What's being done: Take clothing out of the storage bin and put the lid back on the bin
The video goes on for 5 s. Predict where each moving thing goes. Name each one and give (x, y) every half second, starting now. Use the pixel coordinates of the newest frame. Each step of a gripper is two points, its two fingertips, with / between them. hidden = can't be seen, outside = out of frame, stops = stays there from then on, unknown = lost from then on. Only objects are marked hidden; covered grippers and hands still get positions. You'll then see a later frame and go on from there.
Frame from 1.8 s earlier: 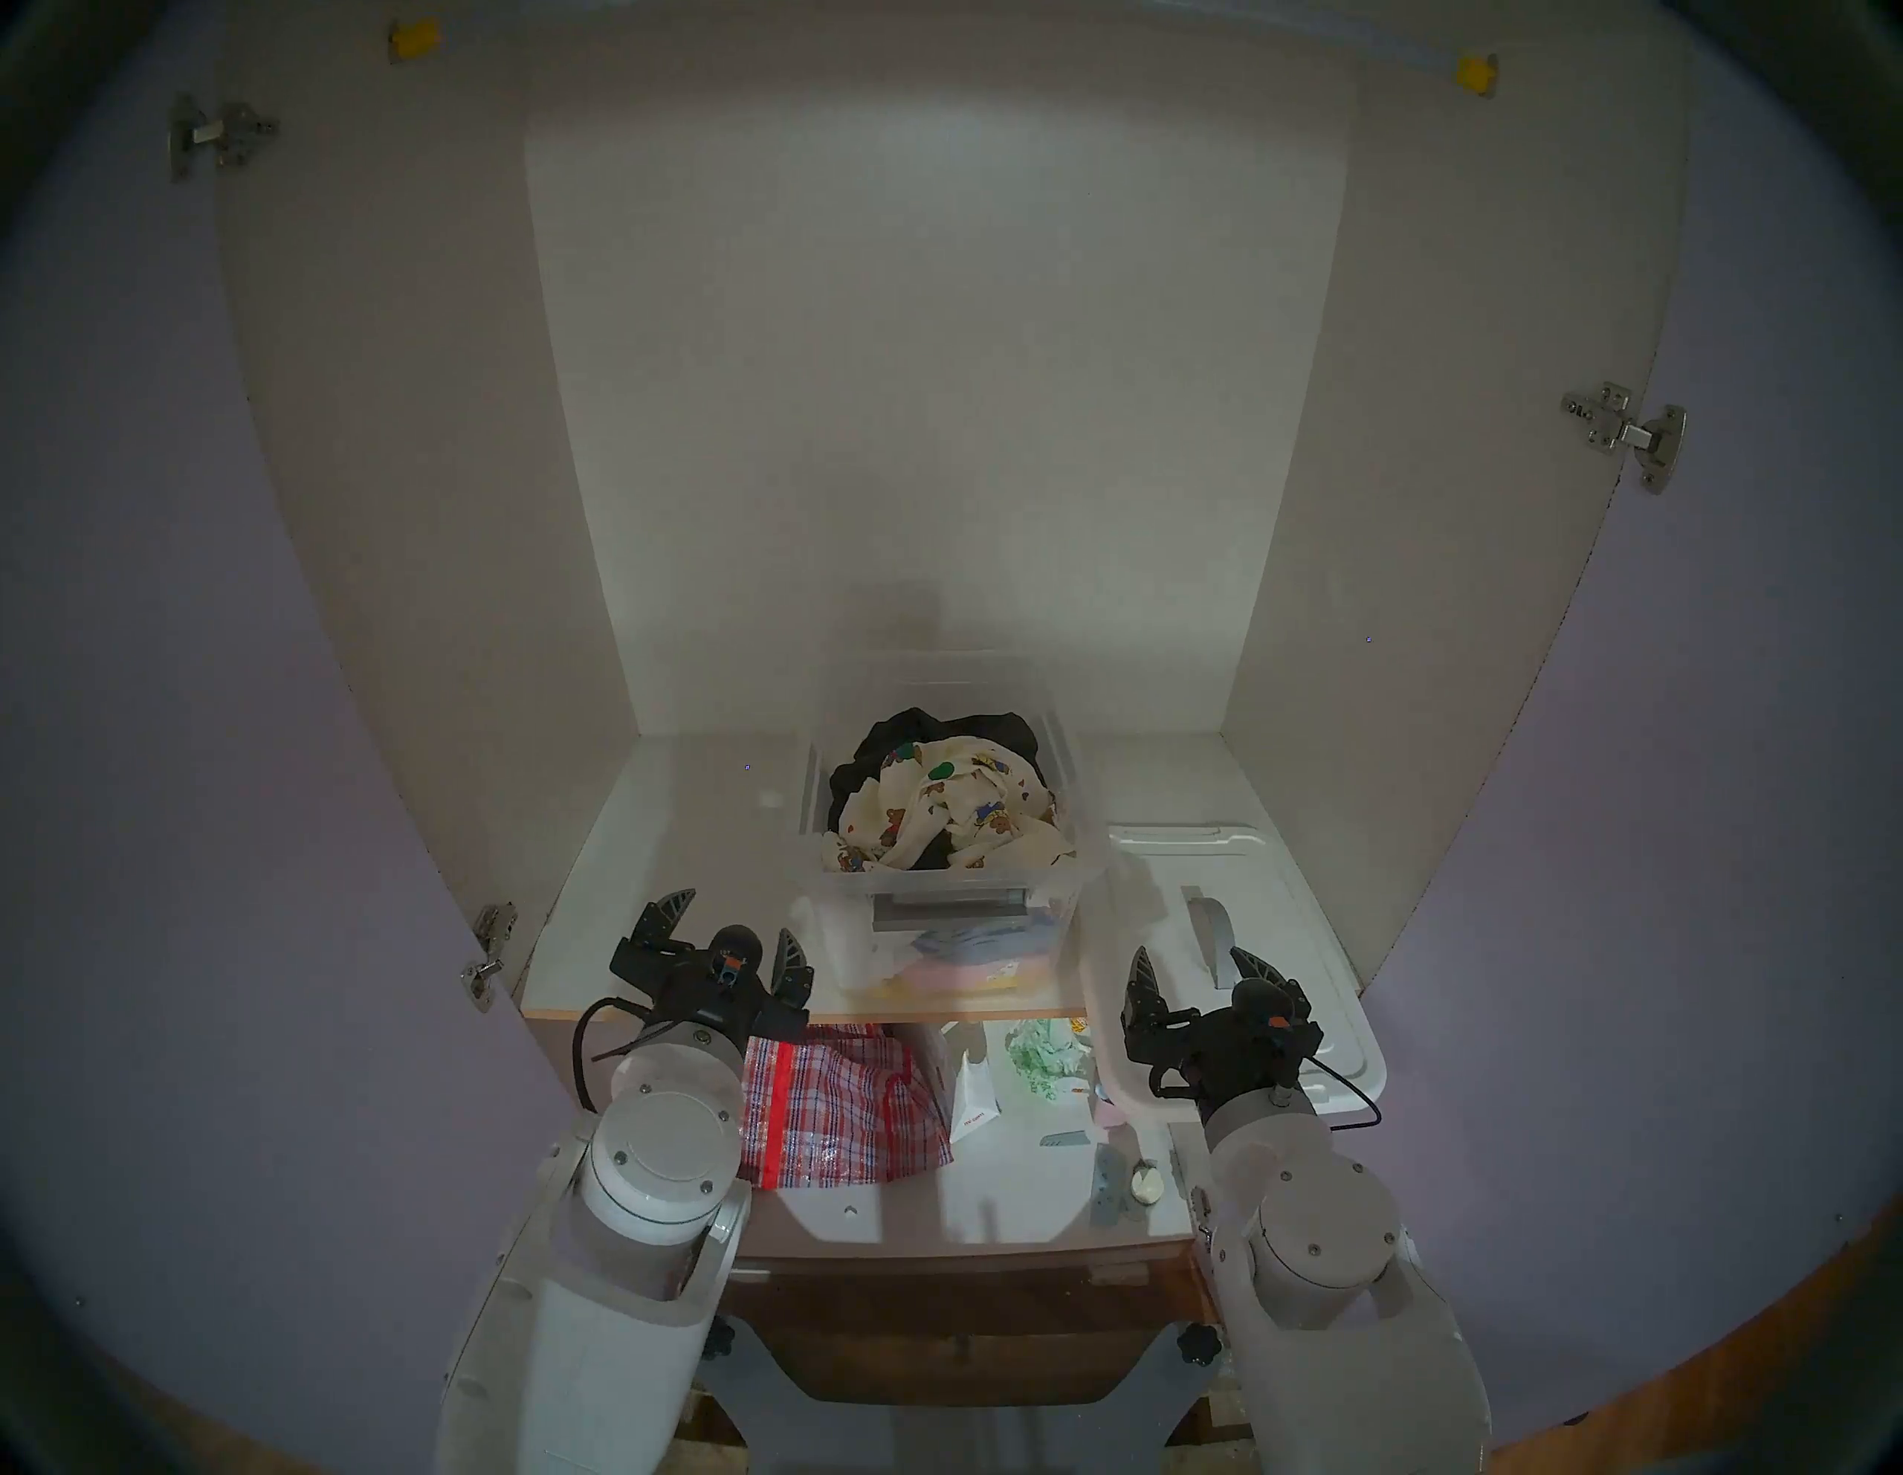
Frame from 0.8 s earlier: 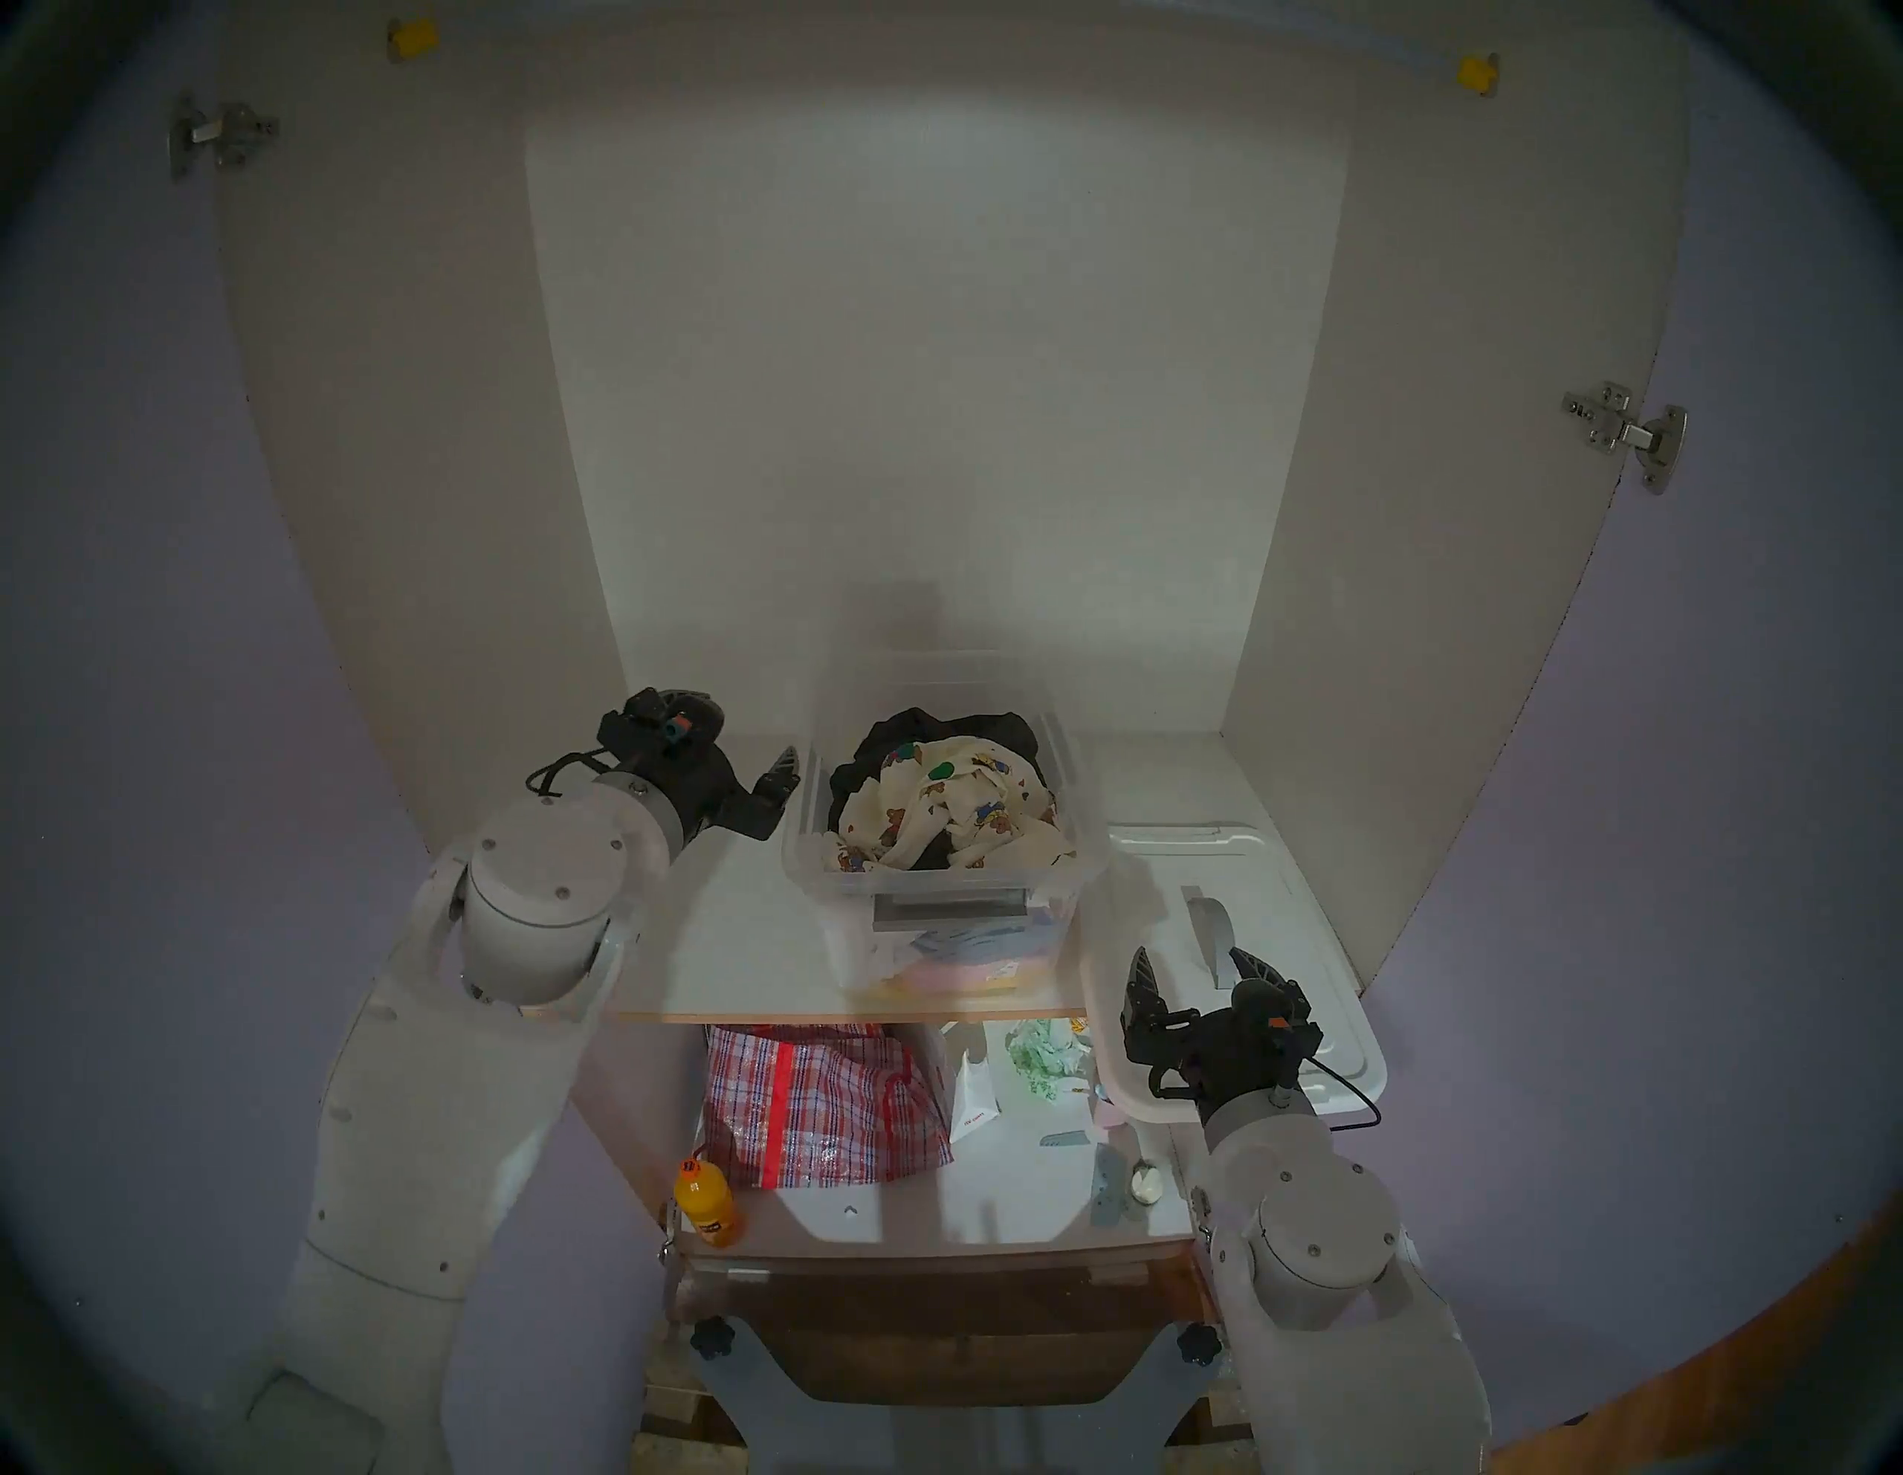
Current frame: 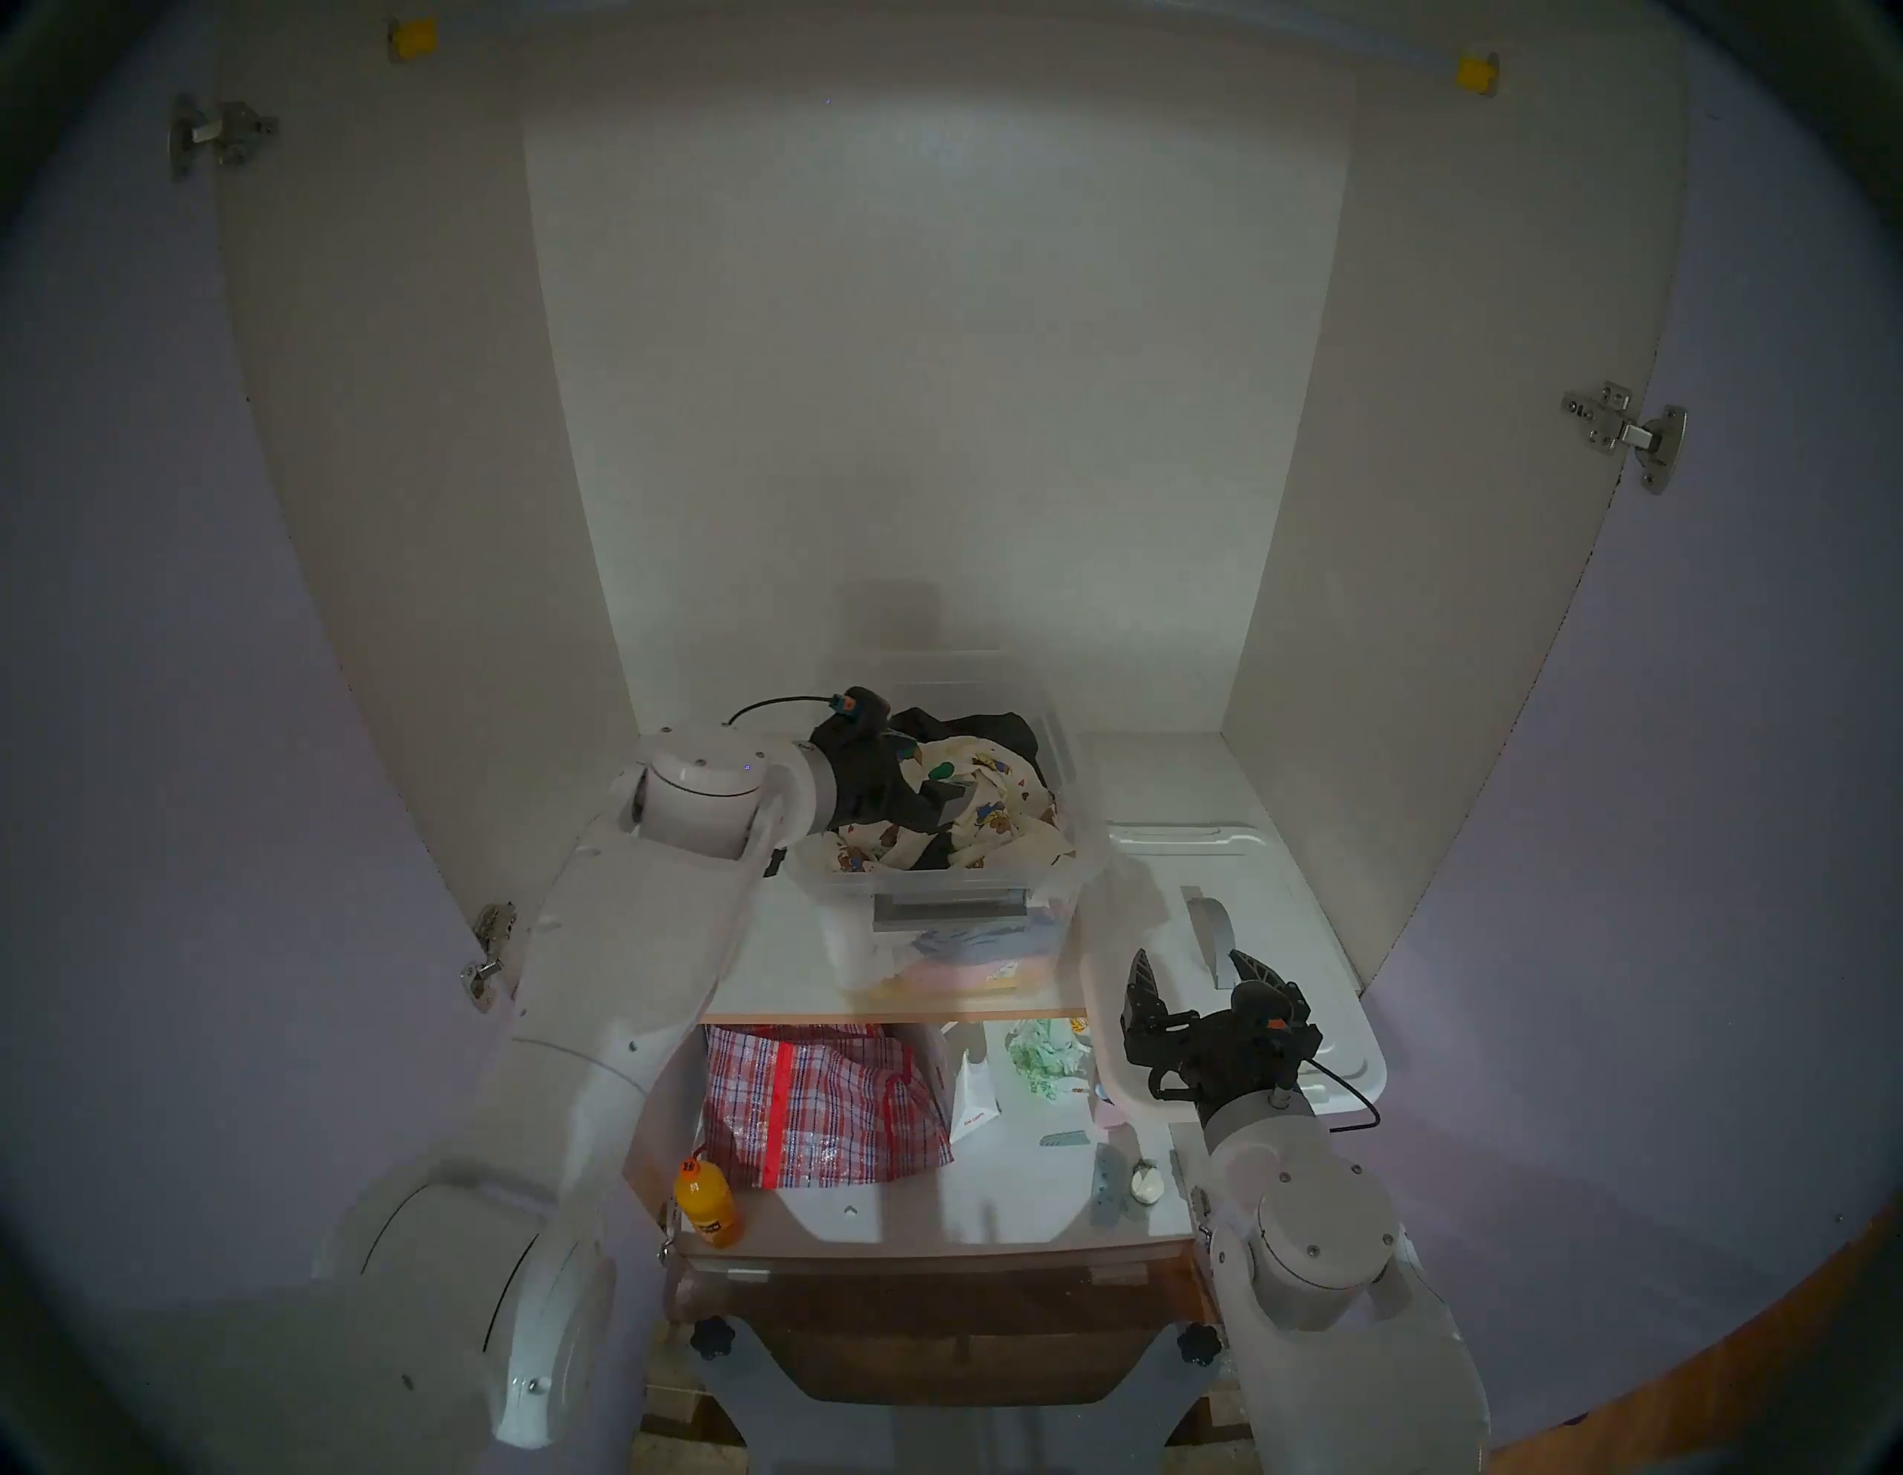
cream patterned garment: (951, 809) (951, 807) (944, 772) (881, 641) (731, 597) (667, 774) (623, 921) (615, 949) (630, 917) (643, 899) (645, 901)
robot's left gripper: (915, 742)/(973, 781) (896, 760)/(945, 805) (958, 715)/(959, 718) (832, 478)/(834, 481) (684, 396)/(686, 400) (614, 641)/(616, 644) (520, 784)/(522, 787) (601, 863)/(603, 865) (603, 767)/(605, 770) (631, 772)/(674, 830) (633, 773)/(676, 832)

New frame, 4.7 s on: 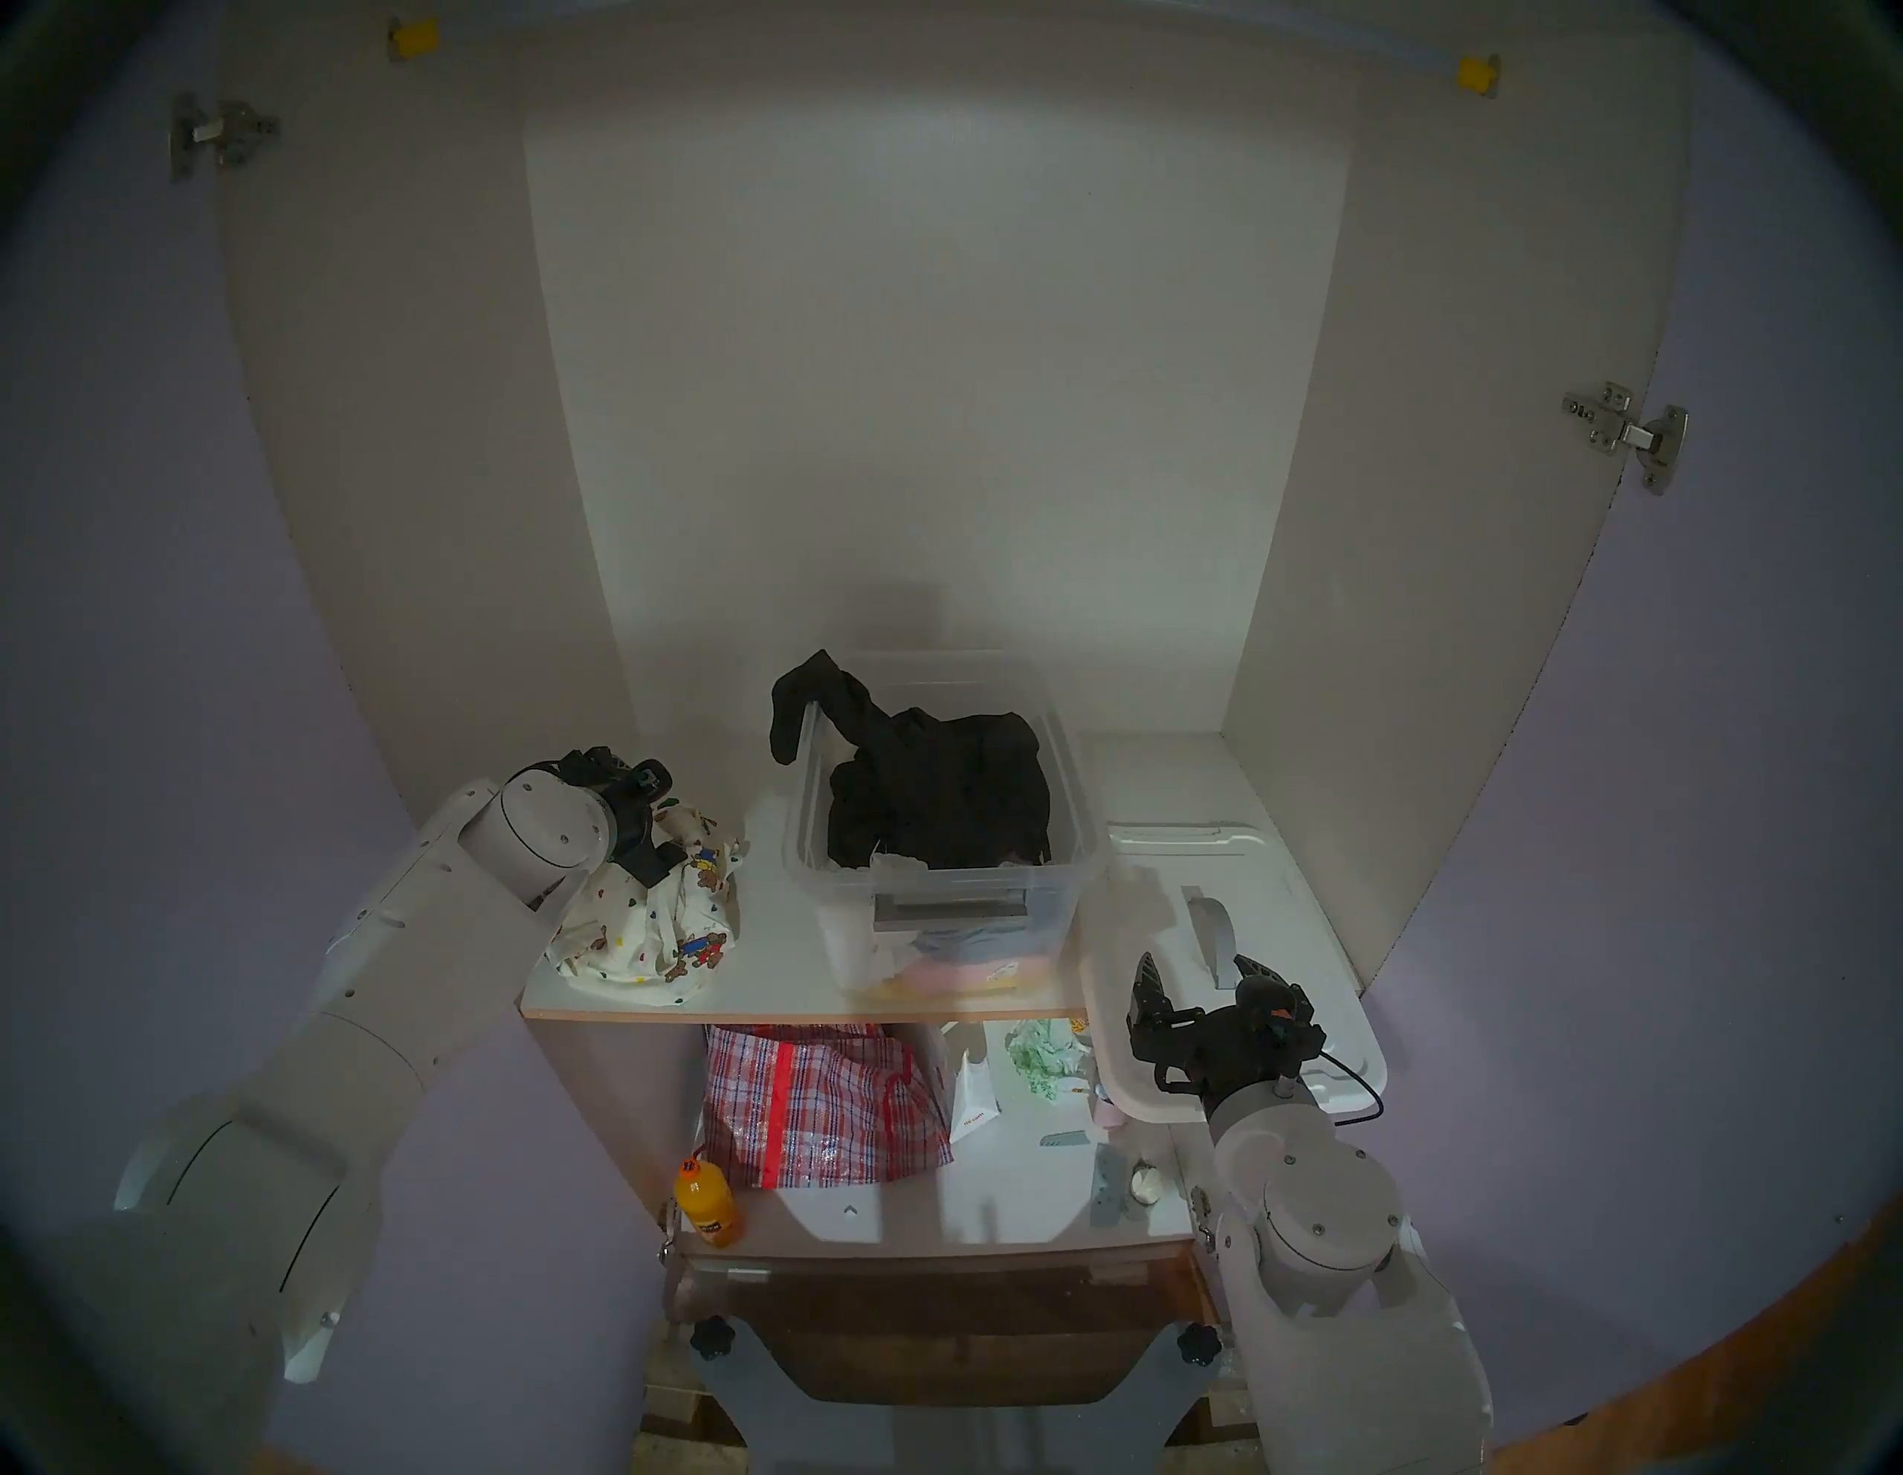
white bin lid with grey handle: (1222, 961) (1222, 961) (1222, 961) (1222, 961) (1222, 961) (1222, 961) (1222, 961) (1222, 961) (1226, 928) (1233, 875) (1241, 823)
robot's right gripper: (1231, 963)/(1145, 960) (1237, 959)/(1162, 965) (1220, 922)/(1149, 930) (1270, 851)/(1193, 837) (1248, 849)/(1170, 836) (1256, 915)/(1185, 919) (1242, 947)/(1176, 948) (1217, 962)/(1195, 962) (1235, 946)/(1226, 945) (1250, 847)/(1242, 845) (1251, 810)/(1243, 807)

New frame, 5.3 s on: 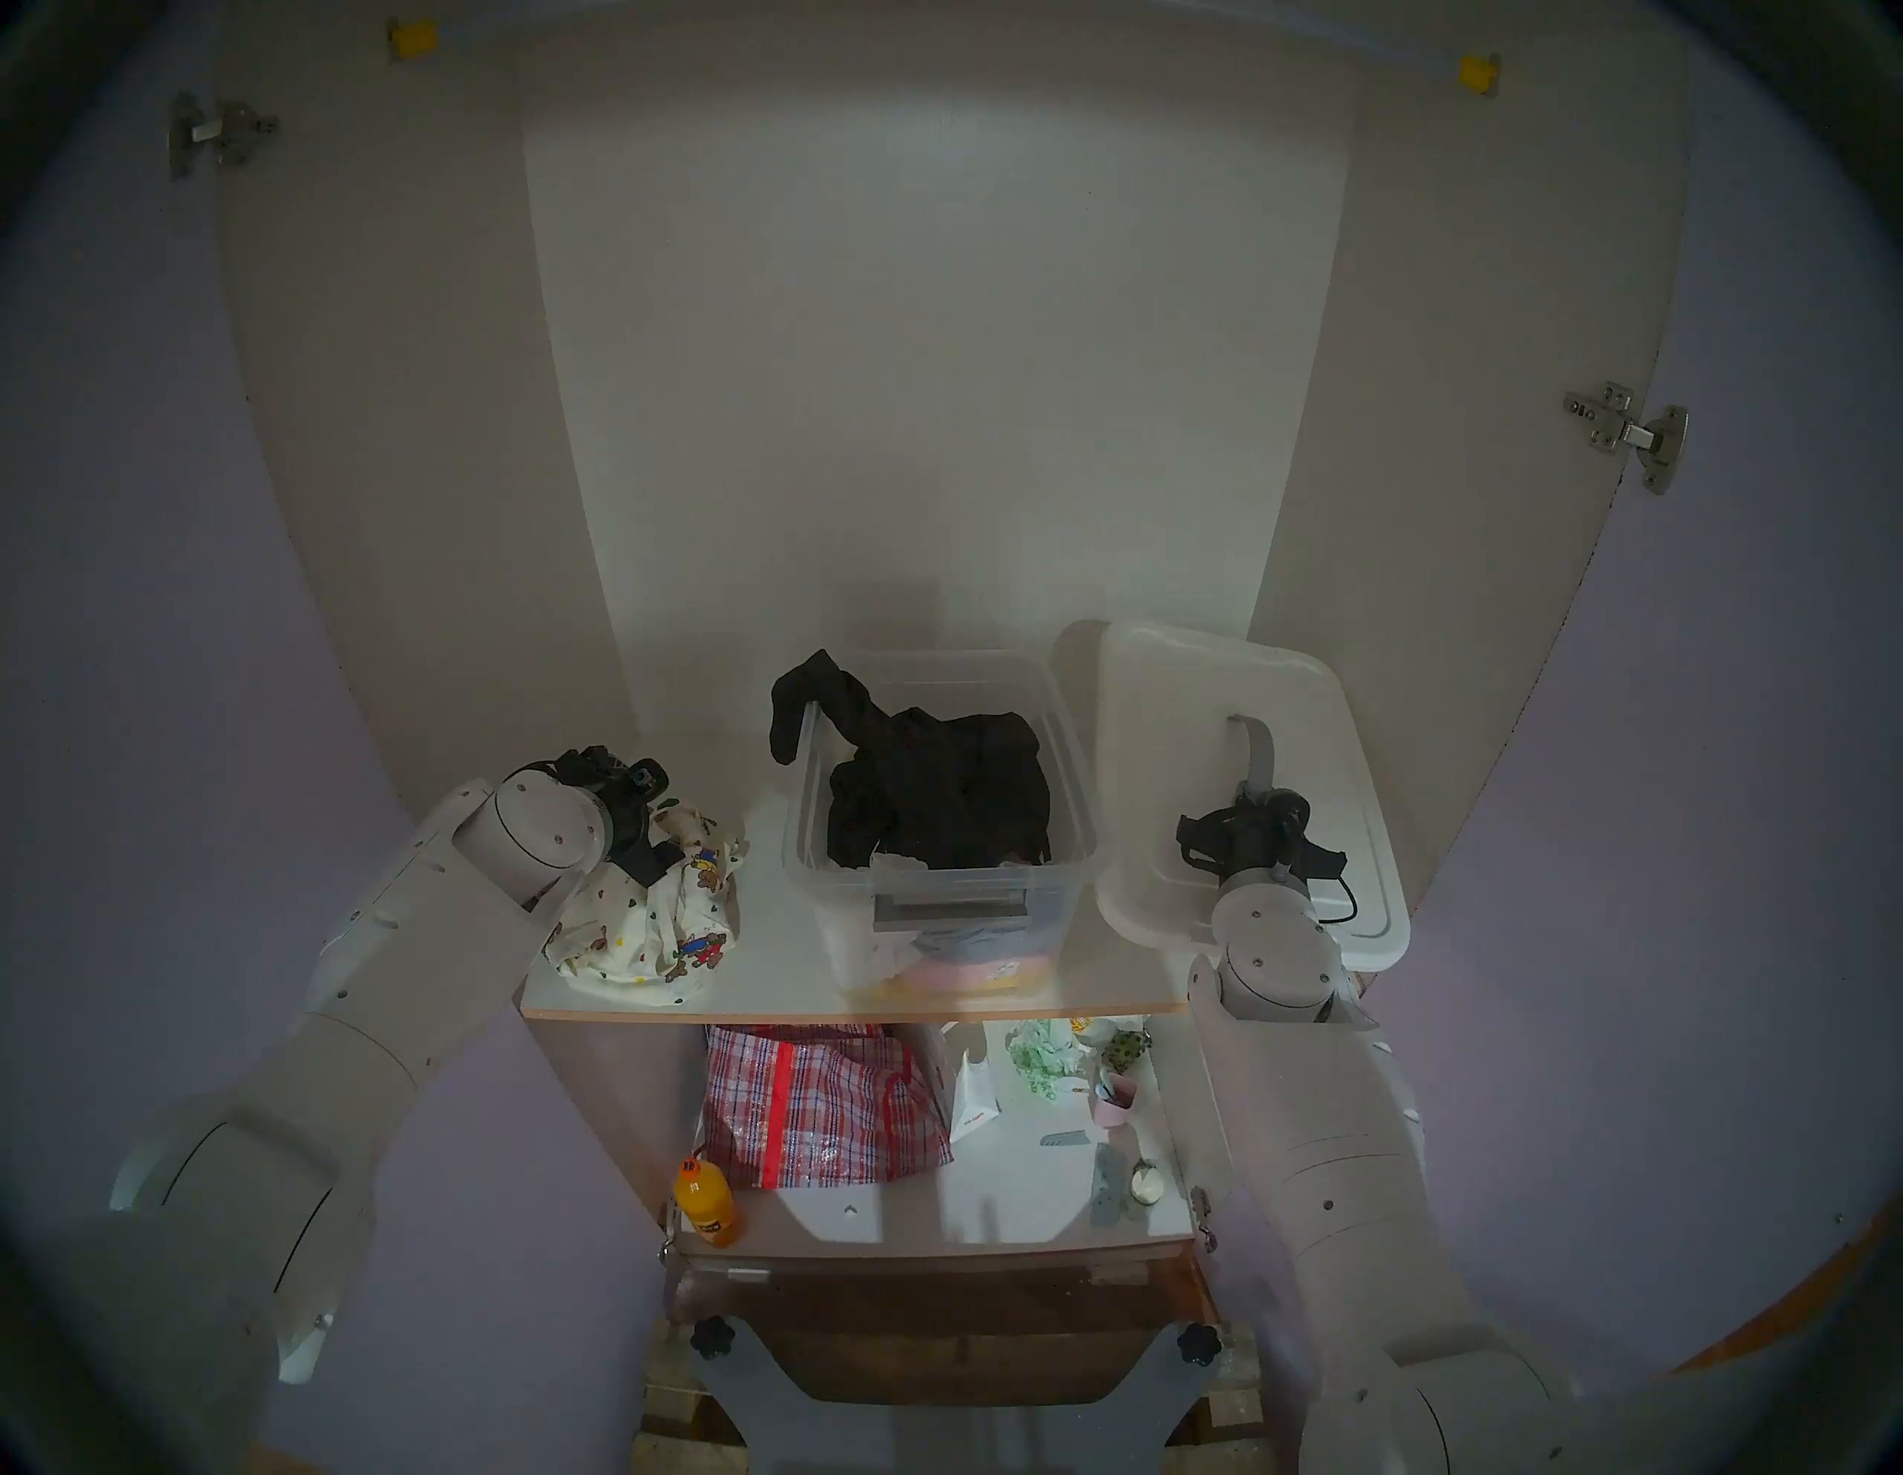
white bin lid with grey handle: (1246, 791) (1266, 732) (1167, 712) (1039, 713) (928, 747) (903, 747) (943, 735) (948, 743) stops
robot's right gripper: (1259, 789)/(1251, 787) (1280, 733)/(1271, 730) (1227, 670)/(1218, 667) (1041, 701)/(1033, 699) (906, 726)/(899, 725) (905, 715)/(898, 714) (943, 712)/(935, 712) (946, 723)/(939, 724) (954, 746)/(946, 746) (961, 725)/(955, 725) (965, 738)/(959, 737)

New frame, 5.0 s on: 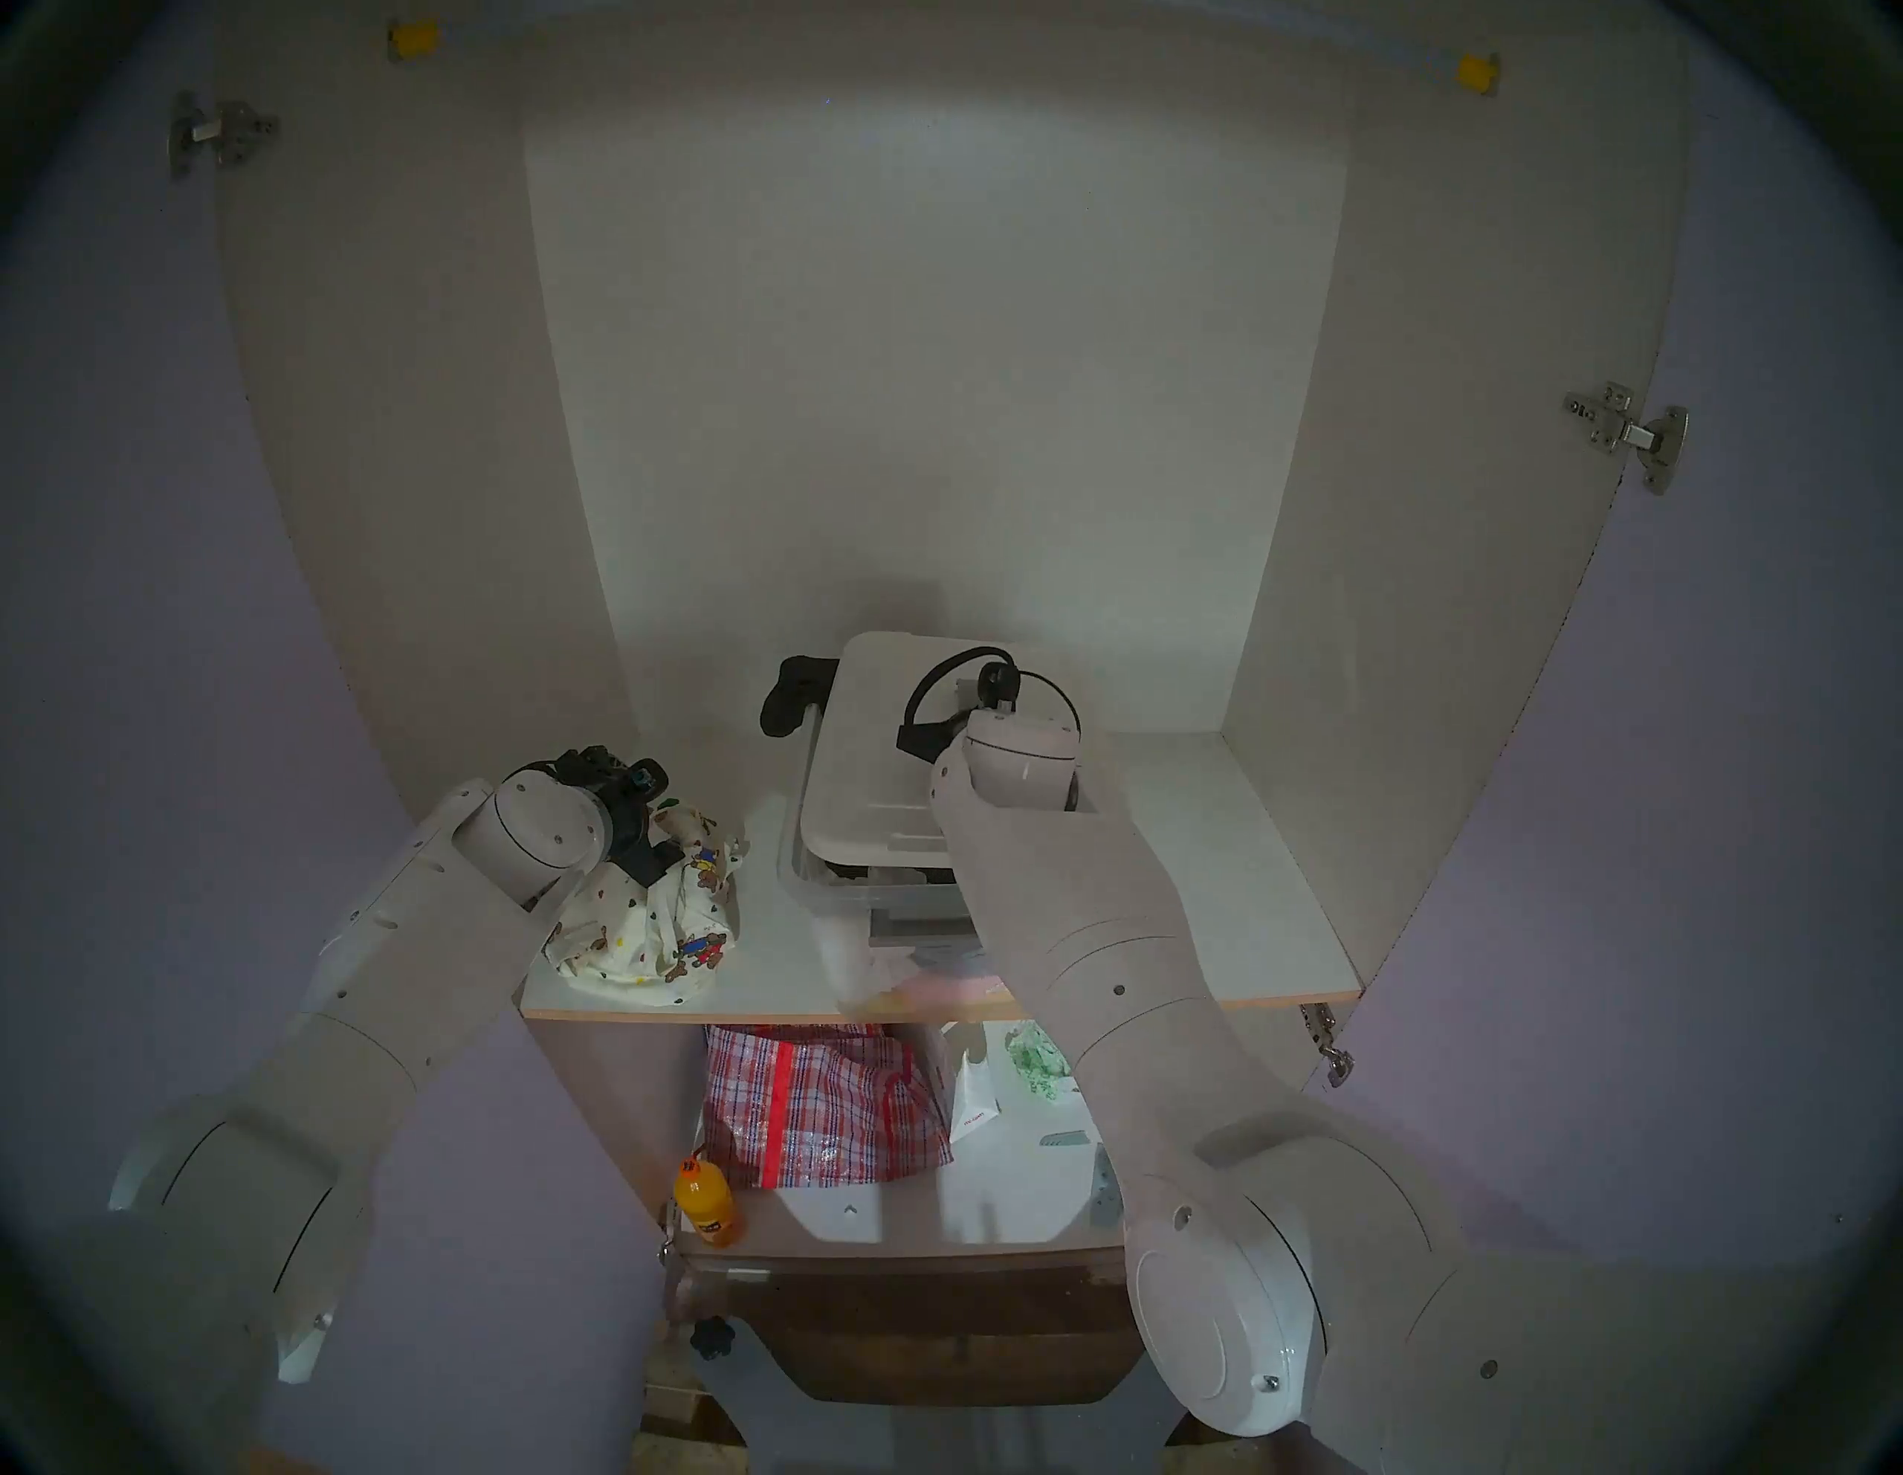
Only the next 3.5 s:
white bin lid with grey handle: (957, 746) (925, 755) (955, 773) (927, 771) (912, 767) stops
robot's right gripper: (965, 738)/(959, 737) (935, 743)/(929, 742) (953, 760)/(946, 760) (924, 752)/(918, 752) (907, 756)/(901, 756) (901, 755)/(894, 756) (946, 730)/(866, 729) (1050, 714)/(963, 712)

